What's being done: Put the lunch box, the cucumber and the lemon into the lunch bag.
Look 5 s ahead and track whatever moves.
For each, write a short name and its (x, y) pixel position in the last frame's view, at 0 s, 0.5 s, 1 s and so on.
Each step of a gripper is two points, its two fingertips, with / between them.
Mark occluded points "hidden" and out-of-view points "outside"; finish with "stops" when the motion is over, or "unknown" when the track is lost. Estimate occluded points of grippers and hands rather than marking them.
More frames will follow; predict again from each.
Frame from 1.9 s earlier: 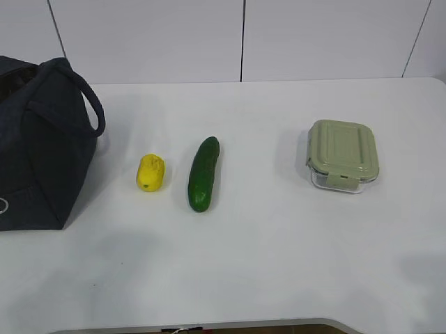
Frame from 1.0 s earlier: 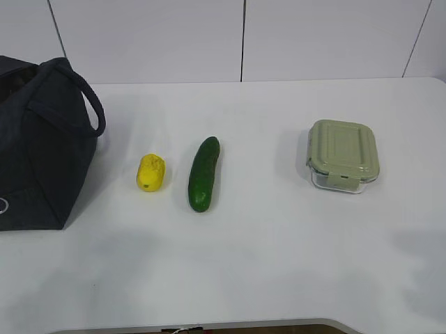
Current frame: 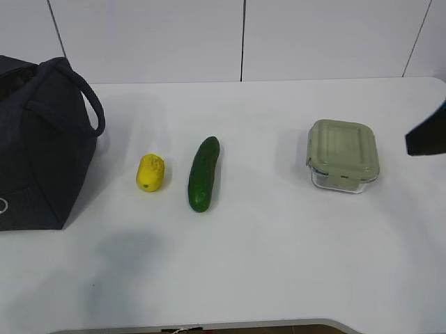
robot's right gripper: (409, 148)/outside (340, 104)/(359, 124) (384, 115)/(403, 136) (387, 114)/(409, 136) (371, 122)/(391, 144) (374, 145)/(396, 162) (360, 146)/(380, 166) (356, 138)/(374, 158) (347, 140)/(362, 162) (346, 137)/(361, 157) (343, 139)/(357, 158)

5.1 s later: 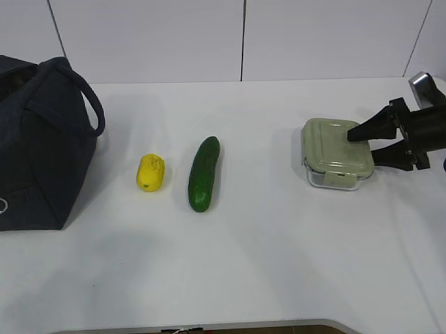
green-lidded glass lunch box: (337, 153) (333, 152) (328, 152) (325, 153) (325, 153) (325, 153) (329, 144) (314, 135) (272, 110) (229, 92) (185, 74)
robot's right gripper: (343, 138)/(356, 158) (333, 144)/(347, 162) (333, 146)/(342, 160) (332, 146)/(341, 160) (332, 146)/(341, 160) (332, 146)/(340, 160) (335, 136)/(344, 150) (322, 126)/(331, 140) (282, 103)/(292, 120) (243, 63)/(253, 83) (193, 39)/(206, 62)

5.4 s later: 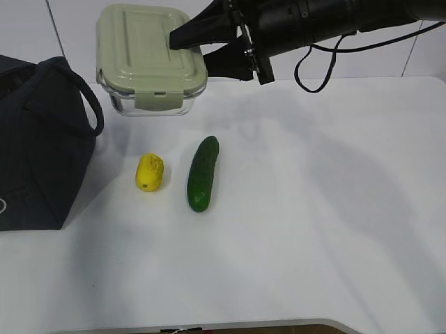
green-lidded glass lunch box: (151, 60) (142, 63) (134, 66) (119, 62) (97, 43) (103, 56) (73, 53) (59, 82) (52, 107) (56, 121) (61, 135)
dark navy lunch bag: (40, 145) (40, 144) (40, 144) (37, 134) (52, 101) (45, 68) (50, 82) (50, 93) (51, 106) (55, 120) (58, 134)
robot's left gripper: outside outside outside outside (18, 37)/(18, 36) outside (35, 4)/(35, 3) (44, 20)/(44, 20) (47, 57)/(48, 56) (68, 83)/(68, 83) (68, 85)/(69, 85)
robot's right gripper: (168, 47)/(182, 70) (167, 47)/(181, 71) (166, 48)/(180, 71) (139, 50)/(155, 75) (117, 27)/(135, 55) (123, 47)/(139, 72) (73, 36)/(90, 62) (41, 76)/(62, 97) (44, 107)/(63, 125) (59, 114)/(78, 130) (57, 120)/(77, 138)

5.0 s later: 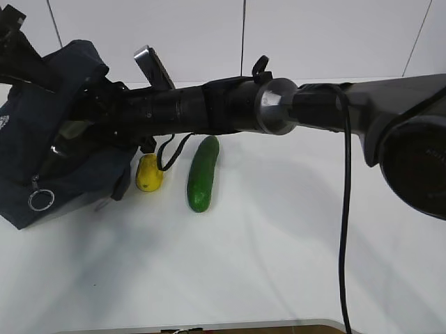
green-lidded glass lunch box: (61, 136) (51, 146) stops
green cucumber: (203, 174) (203, 174) (203, 174) (203, 174) (203, 174) (203, 174) (204, 174) (206, 175) (211, 174) (176, 138) (115, 104)
robot's left gripper: (68, 86)/(68, 86) (37, 83)/(37, 82) (12, 86)/(12, 86) stops
robot's right gripper: (55, 119)/(76, 137) (43, 126)/(63, 144) (58, 125)/(81, 140) (131, 121)/(159, 126) (170, 122)/(206, 123) (173, 148)/(208, 148) (182, 154)/(216, 152) (183, 164)/(215, 162) (193, 177)/(214, 175) (168, 130)/(188, 131) (76, 82)/(98, 96)

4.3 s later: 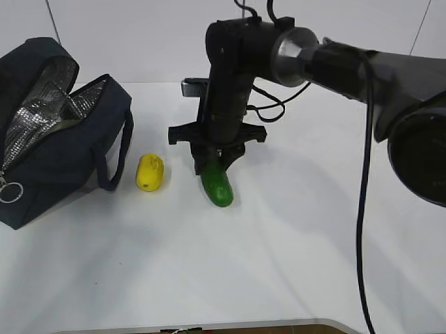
green cucumber: (214, 171) (130, 100) (97, 110) (64, 119) (38, 128) (22, 134) hidden hidden hidden hidden hidden
dark navy lunch bag: (53, 136) (53, 136) (53, 136) (52, 136) (48, 136) (44, 135) stops
robot's left gripper: (10, 88)/(11, 87) (10, 88)/(11, 87) (10, 88)/(11, 87) (10, 88)/(11, 87) (10, 88)/(10, 88) outside stops
robot's right gripper: (194, 172)/(213, 170) (109, 89)/(131, 97) (52, 93)/(71, 109) (40, 97)/(67, 121) (48, 112)/(76, 134) (101, 95)/(129, 106) (120, 108)/(150, 111) (129, 138)/(158, 137) (130, 160)/(158, 158) (128, 177)/(155, 175) (125, 178)/(152, 176)

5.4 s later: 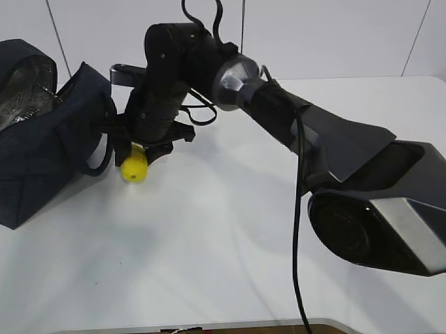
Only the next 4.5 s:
yellow lemon: (135, 163) (81, 114) (33, 89) (37, 104) (24, 113) stops
robot's right gripper: (114, 165)/(137, 165) (53, 108)/(81, 116) (10, 77)/(35, 91) (15, 80)/(49, 101) (10, 87)/(43, 108) (63, 123)/(98, 132) (77, 84)/(113, 92) (76, 115)/(110, 122) (73, 120)/(107, 128) (83, 119)/(95, 122)

